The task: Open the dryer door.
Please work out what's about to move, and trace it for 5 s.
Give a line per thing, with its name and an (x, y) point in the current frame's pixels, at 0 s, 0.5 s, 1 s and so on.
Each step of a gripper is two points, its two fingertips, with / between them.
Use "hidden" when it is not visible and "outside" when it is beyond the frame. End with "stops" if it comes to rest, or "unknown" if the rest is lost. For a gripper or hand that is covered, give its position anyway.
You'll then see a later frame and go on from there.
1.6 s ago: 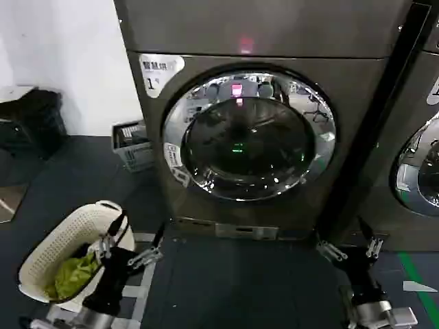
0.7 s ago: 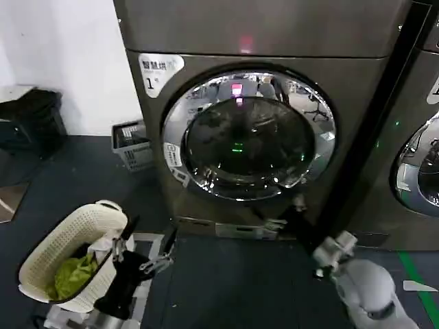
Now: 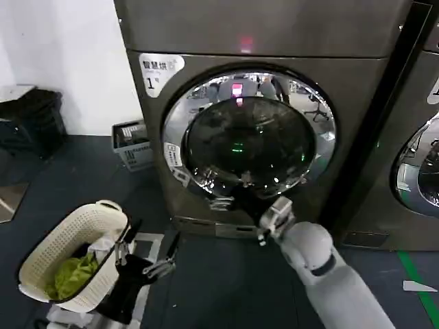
round chrome-rimmed dryer door: (248, 137) (248, 137) (248, 137) (248, 138) (247, 142) (247, 150) (248, 160) (250, 170) (257, 182) (271, 191) (282, 197)
robot's left gripper: (151, 213)/(183, 224) (155, 216)/(186, 227) (156, 217)/(187, 228) (158, 218)/(188, 229) (154, 215)/(186, 224) (152, 210)/(180, 223) (111, 200)/(137, 208) (121, 191)/(144, 201) (155, 186)/(171, 201) (195, 191)/(207, 214) (225, 202)/(236, 231)
robot's right gripper: (190, 185)/(210, 168) (169, 180)/(189, 162) (158, 168)/(177, 151) (148, 171)/(166, 155) (144, 187)/(160, 167) (143, 204)/(156, 180) (158, 236)/(163, 206) (176, 267)/(173, 230) (199, 304)/(190, 261) (231, 297)/(222, 256) (272, 263)/(269, 228)

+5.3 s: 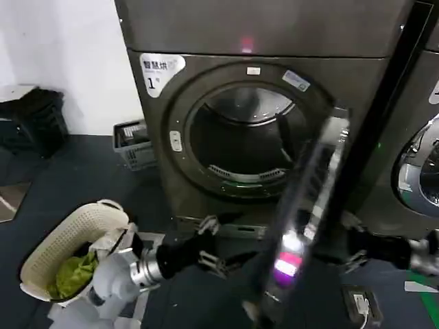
round chrome-rimmed dryer door: (307, 207) (364, 221) (380, 221) (389, 217) (402, 208) (406, 189) (408, 181) (409, 188) stops
robot's left gripper: (246, 215)/(255, 248) (278, 232)/(286, 269) (318, 244)/(328, 285) (357, 236)/(373, 276) (405, 224)/(423, 263) (401, 196)/(419, 229) (379, 185)/(396, 214) (408, 186)/(427, 221) (393, 194)/(412, 236) (293, 218)/(301, 255) (193, 213)/(200, 241)
robot's right gripper: (306, 244)/(308, 214) (406, 215)/(423, 193) outside stops

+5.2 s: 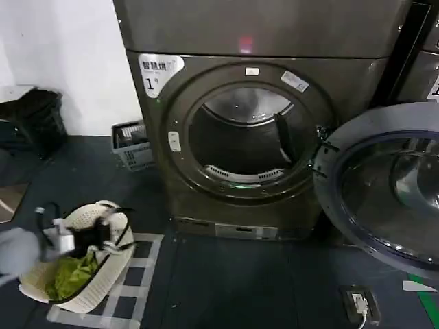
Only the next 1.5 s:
robot's left gripper: (157, 215)/(162, 241) (96, 229)/(97, 255) (54, 235)/(53, 261) (45, 235)/(43, 261)

